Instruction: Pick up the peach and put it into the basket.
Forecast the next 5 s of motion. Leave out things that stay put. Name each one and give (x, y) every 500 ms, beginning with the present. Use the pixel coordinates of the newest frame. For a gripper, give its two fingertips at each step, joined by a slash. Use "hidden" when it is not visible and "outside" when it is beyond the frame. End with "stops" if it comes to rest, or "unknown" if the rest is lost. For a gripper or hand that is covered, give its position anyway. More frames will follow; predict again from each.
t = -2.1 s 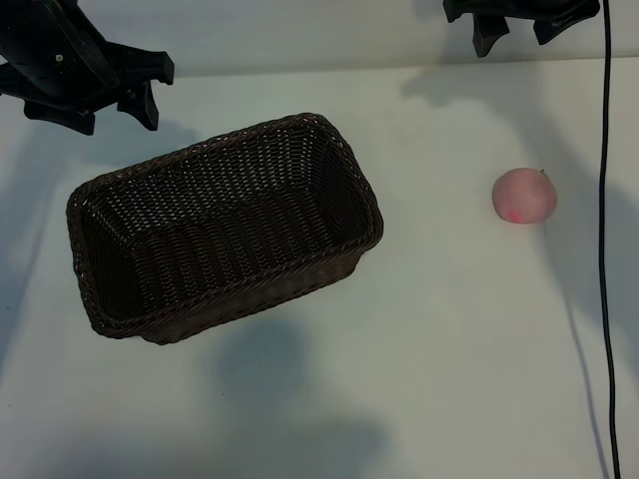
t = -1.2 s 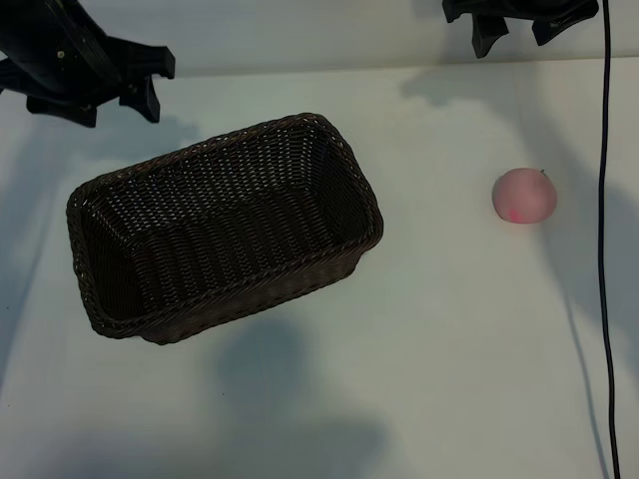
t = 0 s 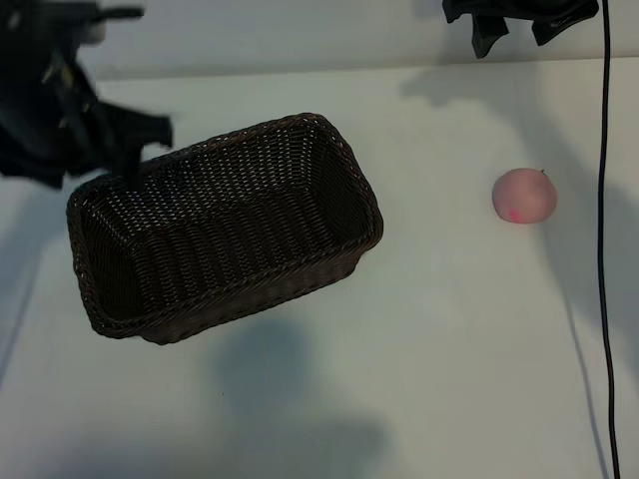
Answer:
dark brown wicker basket: (225, 228) (225, 227) (227, 227) (228, 226) (230, 215) (231, 205) (236, 181) (272, 138) (330, 143) (337, 159) (338, 164)
robot's left gripper: (68, 177)/(129, 175) (54, 226)/(109, 210) (91, 270)/(140, 254) (102, 282)/(146, 266) (126, 278)/(135, 275) (114, 257)/(122, 254) (112, 206)/(119, 204) (161, 153)/(168, 151) (227, 161)/(234, 159) (229, 172)/(237, 170) (204, 168)/(243, 157)

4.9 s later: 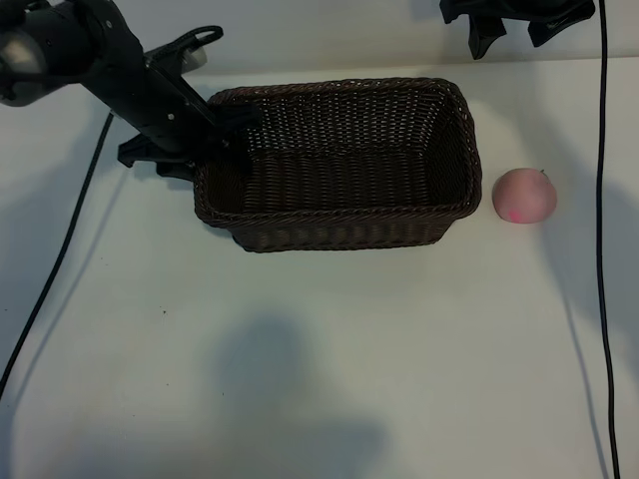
pink peach: (524, 196) (524, 196) (524, 196) (524, 196) (524, 196) (535, 178) (557, 119) (462, 108) (408, 137) (386, 196) (385, 194)
robot's left gripper: (216, 178)/(251, 168) (126, 120)/(174, 113) (98, 99)/(151, 92) stops
robot's right gripper: (477, 50)/(528, 40) (479, 49)/(530, 39) (512, 58)/(565, 50) (506, 177)/(553, 170) (511, 188)/(542, 184) (538, 170)/(542, 170) (566, 104)/(569, 103) (493, 64)/(496, 63) (386, 129)/(390, 129) (365, 134)/(397, 125) (458, 60)/(497, 50)

